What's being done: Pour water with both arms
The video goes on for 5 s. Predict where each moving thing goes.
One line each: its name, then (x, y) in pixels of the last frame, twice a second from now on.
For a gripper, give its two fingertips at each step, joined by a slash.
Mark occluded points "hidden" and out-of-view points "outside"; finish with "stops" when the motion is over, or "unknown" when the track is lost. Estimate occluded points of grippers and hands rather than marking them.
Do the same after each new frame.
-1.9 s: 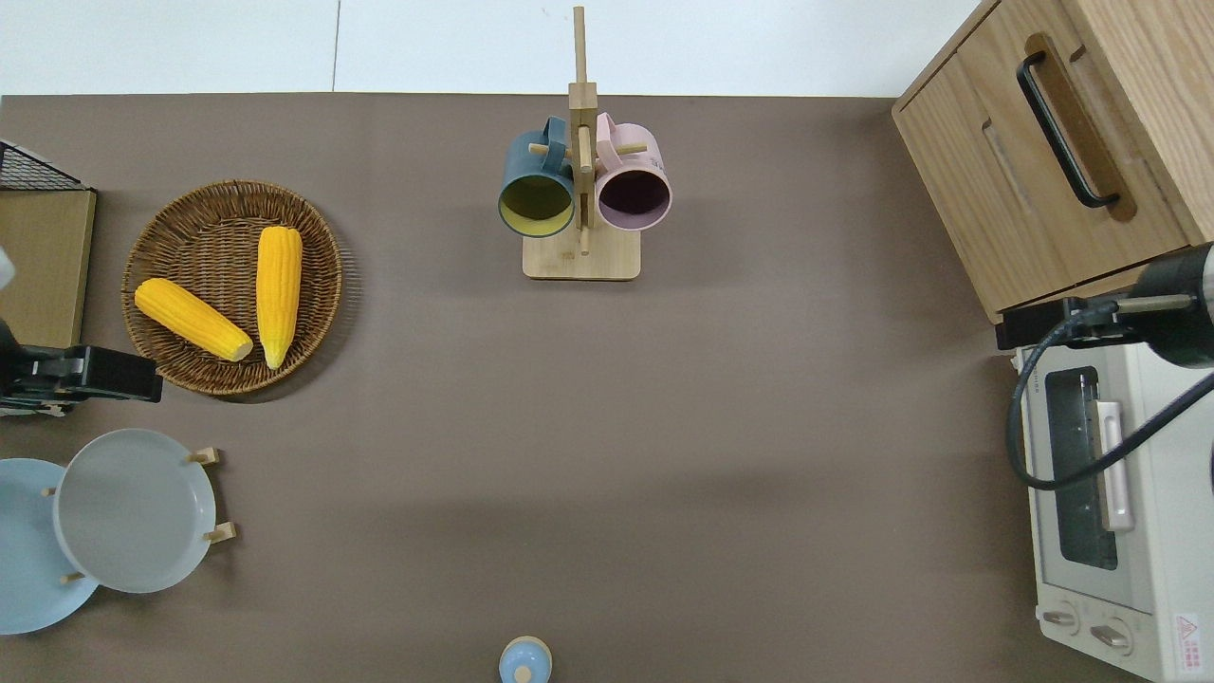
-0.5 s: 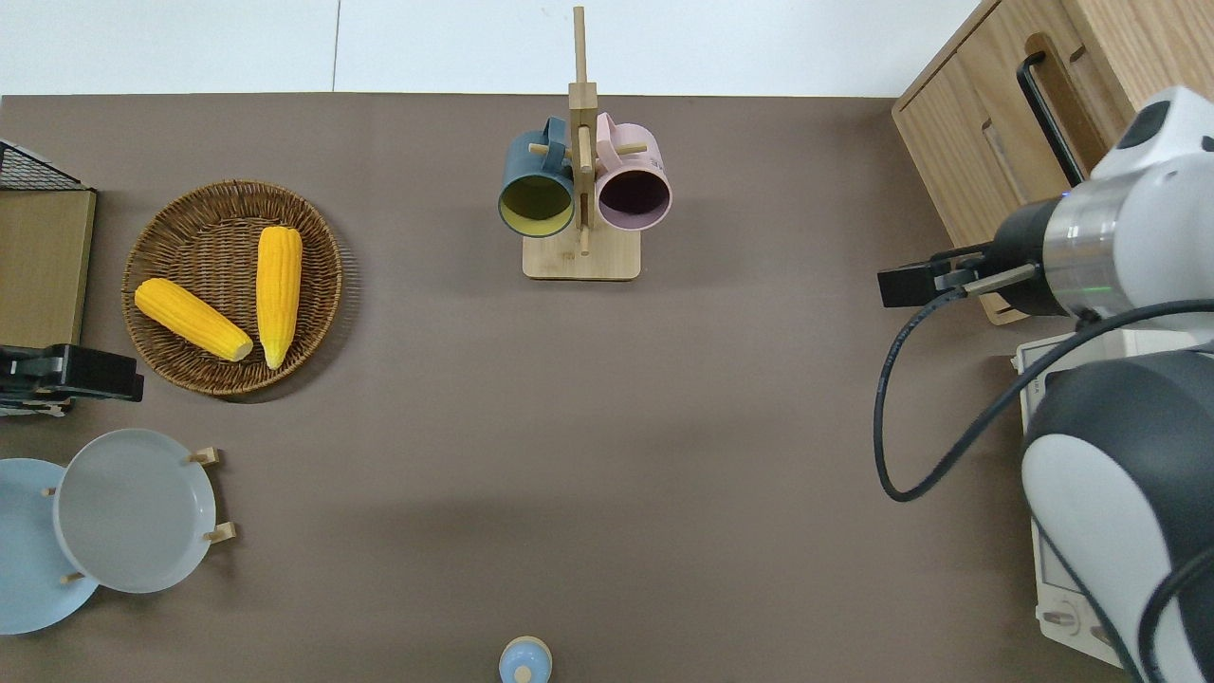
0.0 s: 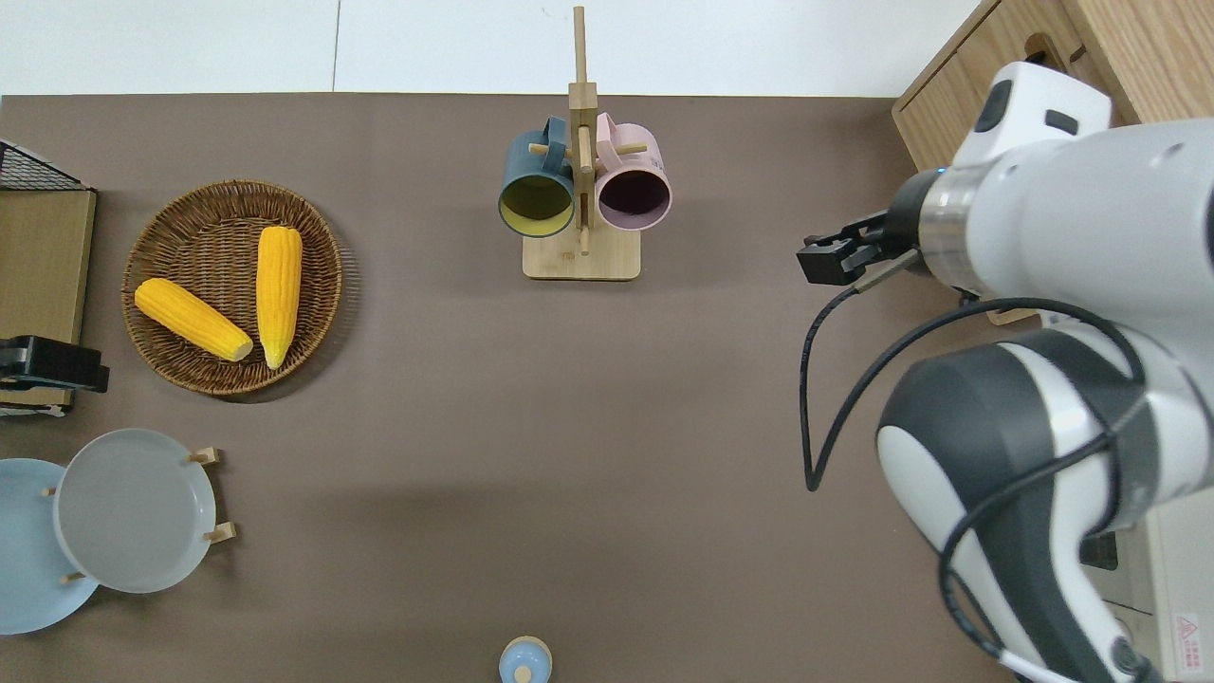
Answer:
right gripper: (808, 279)/(802, 249) (759, 258)/(754, 228) (709, 237)/(705, 208) (667, 219)/(665, 192) (653, 215)/(662, 193) (640, 210)/(659, 193) (633, 207)/(658, 204) stops

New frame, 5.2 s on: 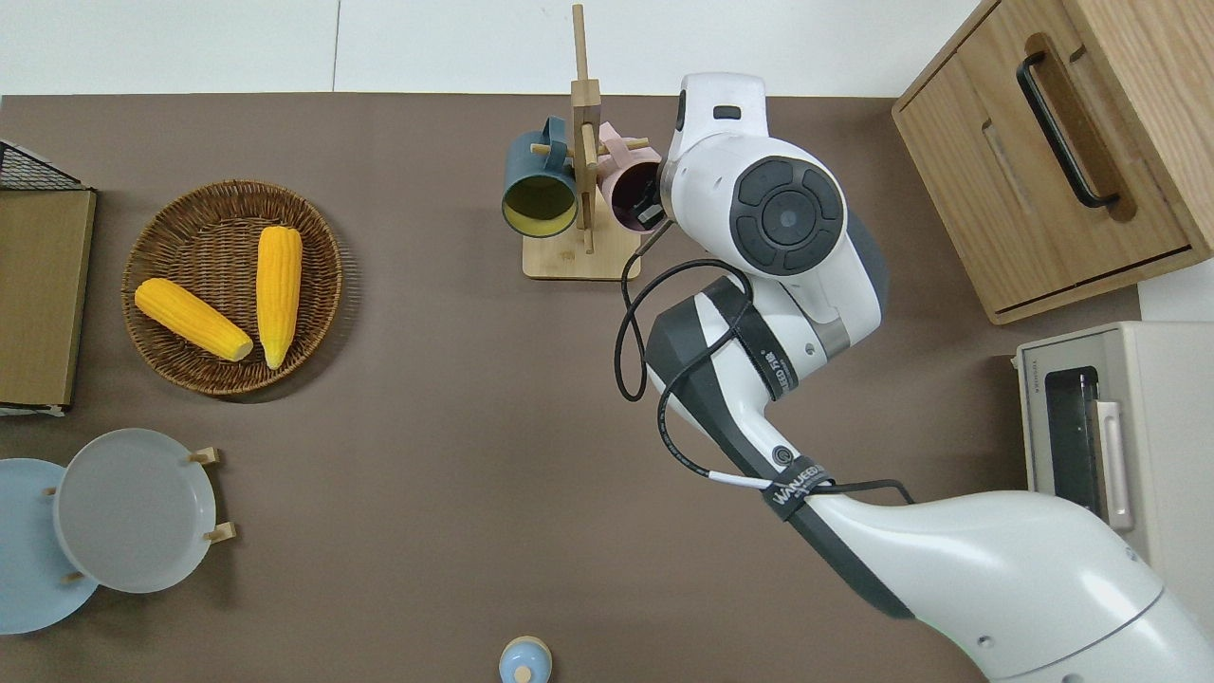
pink mug: (635, 182) (635, 182) (638, 180) (640, 180) (642, 180) (652, 175) (676, 163) (719, 146) (781, 153) (814, 189) (781, 248)
right gripper: (643, 205)/(662, 212) (643, 205)/(662, 212) (645, 203)/(664, 211) (647, 203)/(666, 210) (650, 201)/(669, 208) (660, 196)/(679, 203) (687, 184)/(706, 192) (733, 167)/(752, 175) (798, 172)/(817, 179) (833, 203)/(852, 209) (801, 255)/(819, 263)

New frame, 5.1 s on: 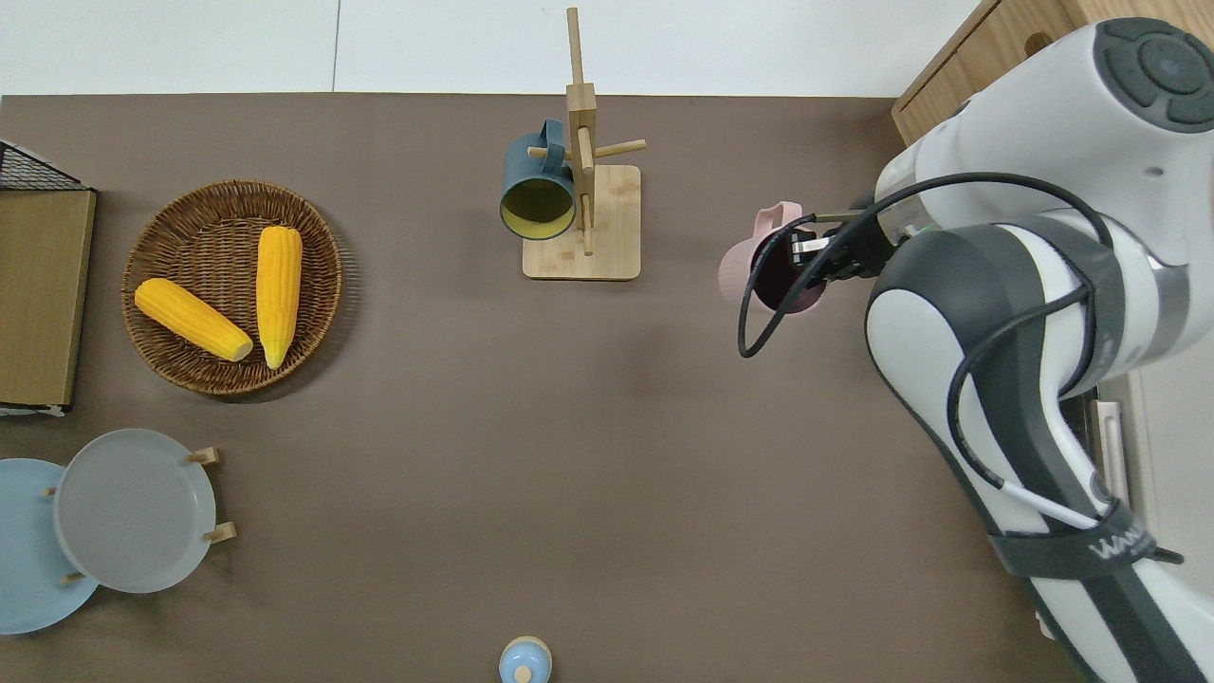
pink mug: (772, 264) (634, 317) (527, 356) (476, 376) (442, 392) (416, 404) (411, 408) (406, 404) stops
white and silver bottle: hidden hidden (4, 425) (54, 419) (123, 411) (182, 410) (202, 421) (200, 427) (220, 435) (257, 447) (295, 459)
left gripper: outside outside outside outside outside (222, 465)/(241, 415) (240, 476)/(260, 424) (237, 482)/(259, 431) (260, 487)/(271, 441) (302, 491)/(290, 459) (344, 495)/(309, 476)
right gripper: (793, 269)/(810, 277) (658, 326)/(676, 334) (551, 365)/(569, 371) (496, 385)/(515, 390) (459, 401)/(477, 405) (431, 413)/(448, 417) (423, 415)/(441, 419) (415, 411)/(443, 419) (432, 397)/(465, 405) (496, 376)/(515, 369) (561, 355)/(564, 334)

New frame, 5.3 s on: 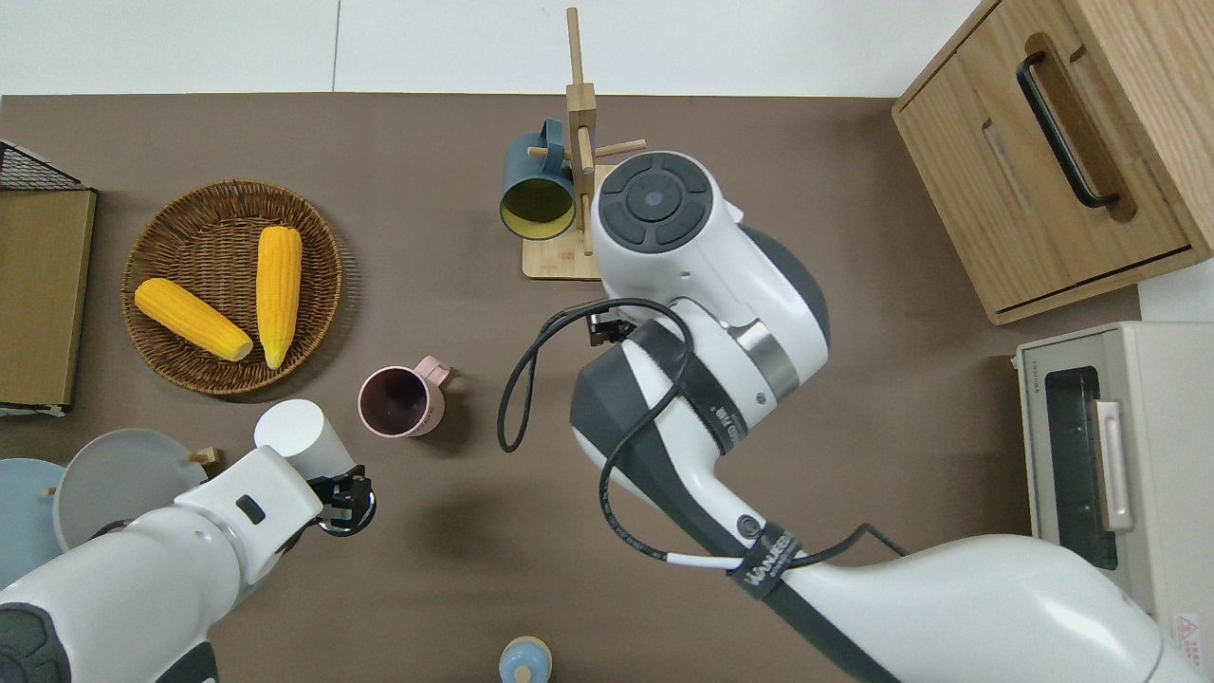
white and silver bottle: (315, 465) (347, 472) (361, 466) (368, 471) (372, 474) stops
left gripper: (366, 497)/(319, 486) (393, 504)/(345, 493) (403, 495)/(354, 485) (409, 493)/(353, 485) stops
right gripper: (596, 343)/(590, 315) (782, 285)/(779, 256) (899, 269)/(896, 239) (974, 286)/(974, 256) (989, 301)/(989, 270) (990, 314)/(990, 282) stops

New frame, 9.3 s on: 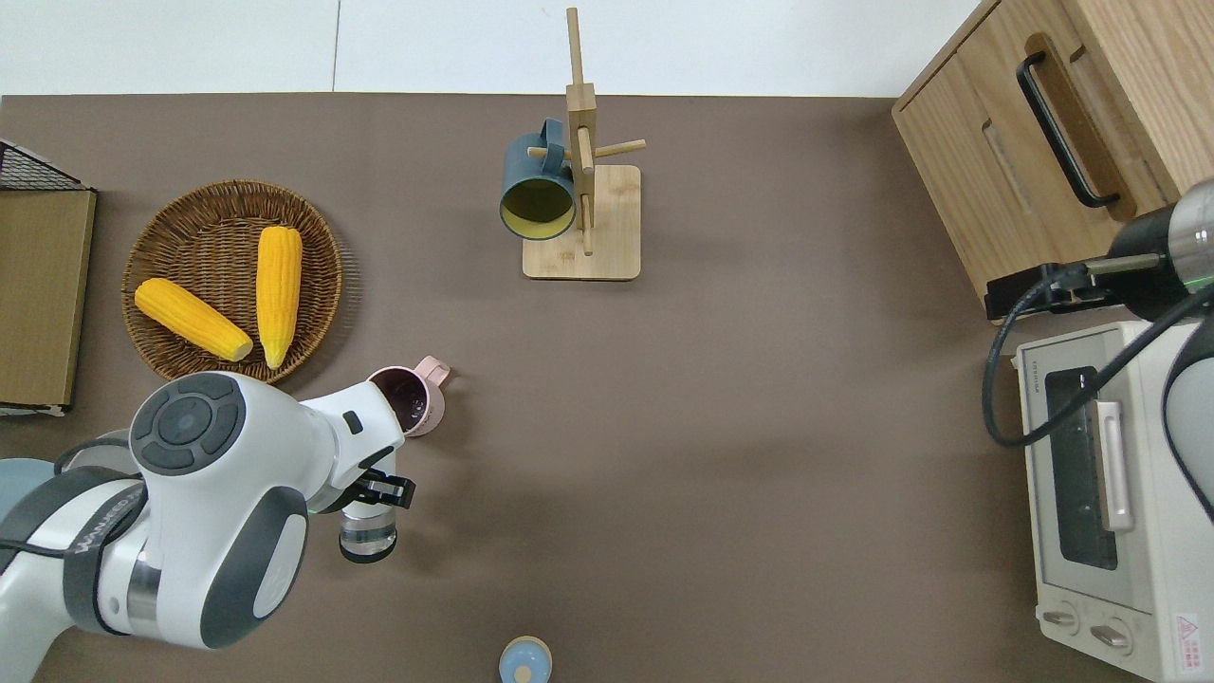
white and silver bottle: (370, 478) (341, 478) (303, 452) (246, 409) (154, 354) (54, 312) (6, 300) hidden hidden hidden hidden
left gripper: (408, 495)/(345, 488) (381, 494)/(321, 495) (348, 467)/(295, 478) (298, 420)/(258, 446) (211, 359)/(184, 400) (104, 301)/(82, 350) outside outside outside outside outside

